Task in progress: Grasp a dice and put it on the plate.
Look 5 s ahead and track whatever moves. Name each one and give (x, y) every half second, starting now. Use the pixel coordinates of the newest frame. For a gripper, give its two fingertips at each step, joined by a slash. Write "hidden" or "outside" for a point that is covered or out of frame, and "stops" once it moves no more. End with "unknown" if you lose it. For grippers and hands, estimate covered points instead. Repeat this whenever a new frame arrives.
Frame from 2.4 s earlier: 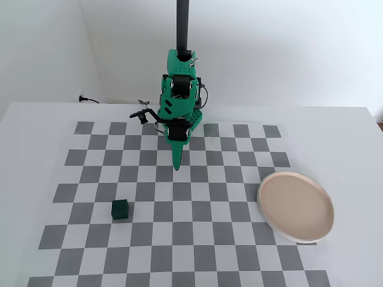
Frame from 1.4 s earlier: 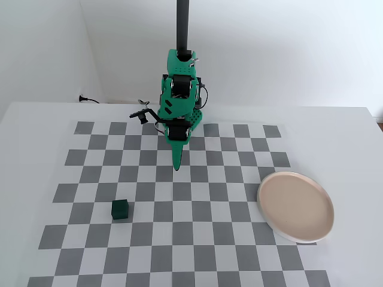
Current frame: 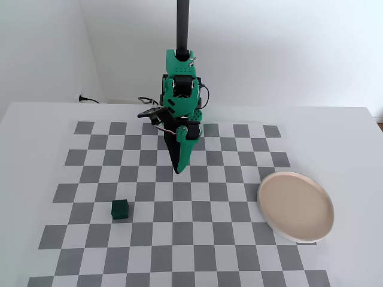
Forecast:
gripper: (177, 174)/(177, 174) (194, 175)/(194, 175) (191, 171)/(191, 171) (183, 174)/(183, 174) (160, 175)/(160, 175) (133, 177)/(133, 177) (121, 179)/(125, 181) (117, 183)/(146, 197) (112, 195)/(140, 210) (104, 199)/(131, 216) (109, 204)/(135, 220)

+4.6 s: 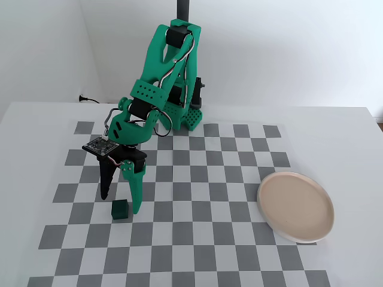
dark green cube: (120, 209) (120, 209) (122, 211) (126, 213) (127, 213) (126, 213) (124, 213) (151, 206) (185, 197) (226, 177) (254, 163)
gripper: (105, 200)/(131, 217) (110, 205)/(137, 220) (112, 207)/(138, 222) (120, 210)/(148, 223) (120, 212)/(148, 225) (121, 214)/(146, 226) (118, 214)/(128, 218) (131, 214)/(142, 218) (174, 203)/(187, 204) (219, 183)/(230, 180) (250, 168)/(260, 163)

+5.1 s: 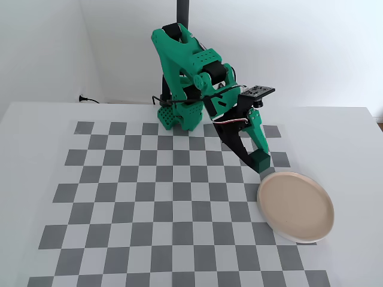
dark green cube: (259, 161) (272, 169) (291, 181) (303, 196) (311, 210) stops
gripper: (255, 168)/(264, 162) (268, 175)/(276, 169) (286, 187)/(294, 180) (300, 203)/(308, 196) (298, 205)/(310, 194) (291, 201)/(300, 195) (259, 190)/(259, 190) (219, 181)/(219, 181) (207, 172)/(207, 172) (195, 173)/(195, 173) (184, 173)/(184, 173)

